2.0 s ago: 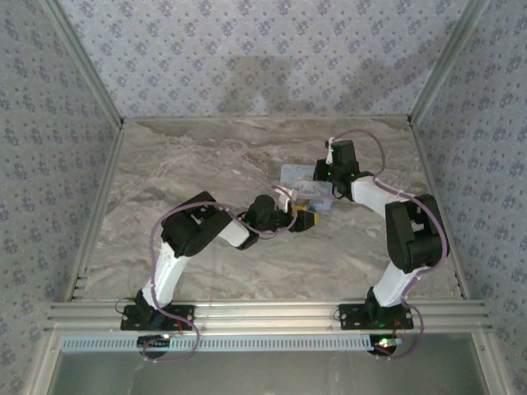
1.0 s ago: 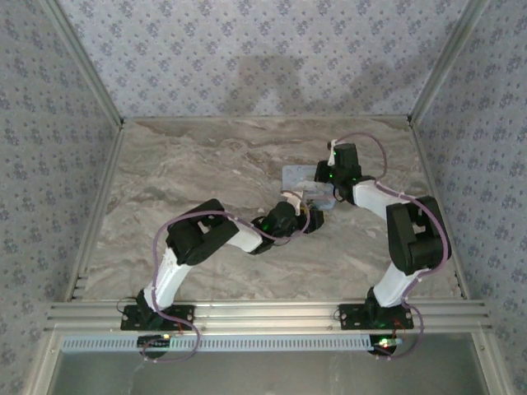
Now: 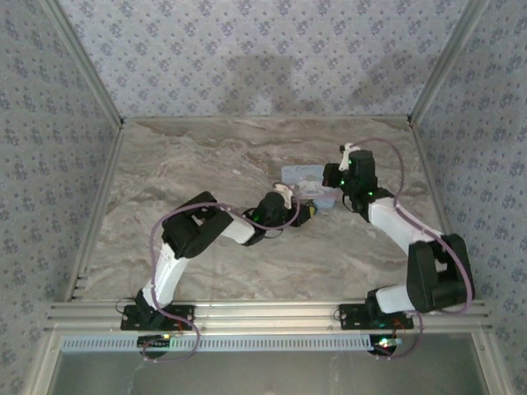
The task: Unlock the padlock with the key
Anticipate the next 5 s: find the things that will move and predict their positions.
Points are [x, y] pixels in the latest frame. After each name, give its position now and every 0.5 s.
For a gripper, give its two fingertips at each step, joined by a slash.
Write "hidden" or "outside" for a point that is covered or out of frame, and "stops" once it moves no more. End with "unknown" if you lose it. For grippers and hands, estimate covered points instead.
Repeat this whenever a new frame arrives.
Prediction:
small blue padlock: [315, 207] [309, 204] [303, 202] [303, 200] [304, 198] [304, 196] stops
small metal key: hidden hidden [313, 211] [311, 209] [310, 206] [308, 204] [308, 203] [310, 203] [310, 201] stops
robot's left gripper: [310, 211]/[311, 211] [300, 208]/[301, 208] [299, 204]/[300, 204] [301, 199]/[301, 199] [300, 199]/[300, 199] [300, 198]/[300, 198] stops
robot's right gripper: [327, 167]/[327, 167] [326, 204]/[327, 204] [317, 214]/[317, 214] [314, 210]/[314, 210] [313, 207]/[313, 207] [311, 207]/[311, 207] [311, 206]/[312, 206] [313, 205]/[314, 205] [314, 203]/[314, 203] stops

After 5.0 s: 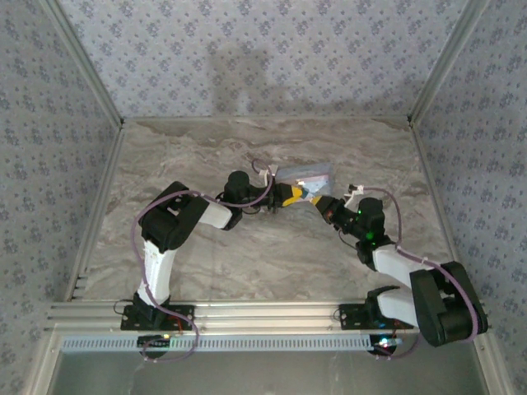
light blue cartoon tin box: [304, 184] [306, 185] [307, 186] [305, 187] [304, 189] [303, 191] [303, 191] [302, 190] [300, 193] [294, 197] [286, 199]
small blue padlock: [304, 193] [305, 194] [305, 196] [304, 201] [302, 205] [300, 209] hidden hidden hidden [285, 216] [278, 218]
small metal key: [309, 198] [309, 198] [308, 199] [307, 204] [305, 210] [304, 214] hidden hidden hidden hidden hidden
robot's left gripper: [301, 195]/[301, 194] [301, 195]/[301, 195] [302, 195]/[302, 195] [298, 196]/[299, 196] [298, 209]/[298, 209] [296, 211]/[297, 211] [296, 211]/[296, 211] [295, 209]/[295, 209] [292, 212]/[295, 207] [281, 220]/[286, 215] [261, 213]/[269, 209]
robot's right gripper: [313, 200]/[313, 200] [312, 199]/[313, 199] [310, 198]/[310, 198] [307, 198]/[308, 199] [312, 220]/[320, 223] [301, 221]/[314, 218] [297, 218]/[308, 214] [298, 215]/[301, 214] [296, 218]/[297, 217] [291, 230]/[291, 230] [283, 233]/[284, 233]

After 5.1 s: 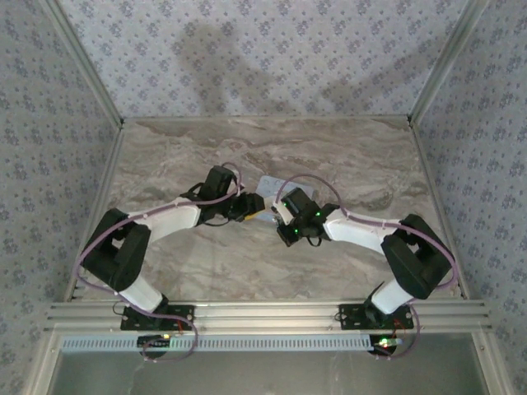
robot's left gripper: [258, 212]/[265, 207] [262, 222]/[270, 217] [271, 232]/[276, 228] [277, 227]/[278, 226] [276, 225]/[277, 225] [275, 226]/[276, 225] [275, 226]/[276, 225] [262, 226]/[270, 221] [235, 213]/[245, 207] [229, 199]/[239, 192] [238, 199]/[247, 193]
robot's right gripper: [282, 234]/[283, 233] [281, 237]/[281, 237] [277, 236]/[277, 235] [274, 238]/[281, 233] [278, 238]/[287, 232] [280, 234]/[281, 234] [279, 235]/[279, 235] [277, 238]/[277, 238] [274, 234]/[274, 234] [273, 229]/[273, 229] [268, 225]/[268, 225]

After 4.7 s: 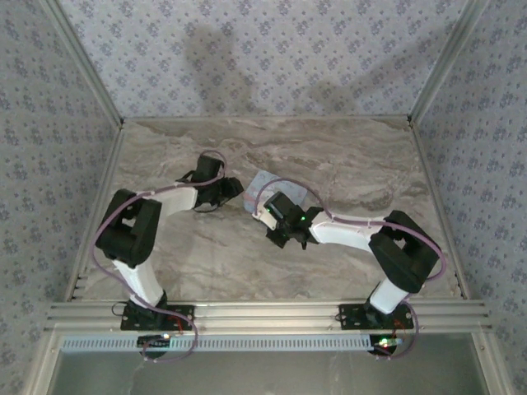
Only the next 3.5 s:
small blue padlock: hidden hidden [251, 230] [231, 242] stops
robot's left gripper: [231, 196]/[240, 190] [239, 200]/[248, 195] [223, 200]/[233, 193] [198, 207]/[208, 199] [191, 215]/[210, 201] [171, 193]/[196, 182] [143, 208]/[171, 201] [146, 196]/[173, 191]
robot's right gripper: [272, 229]/[273, 229] [265, 224]/[265, 224] [258, 233]/[258, 233] [239, 246]/[240, 246] [248, 236]/[261, 222] [326, 184]/[358, 182] [364, 198]/[394, 206] [359, 191]/[388, 195]

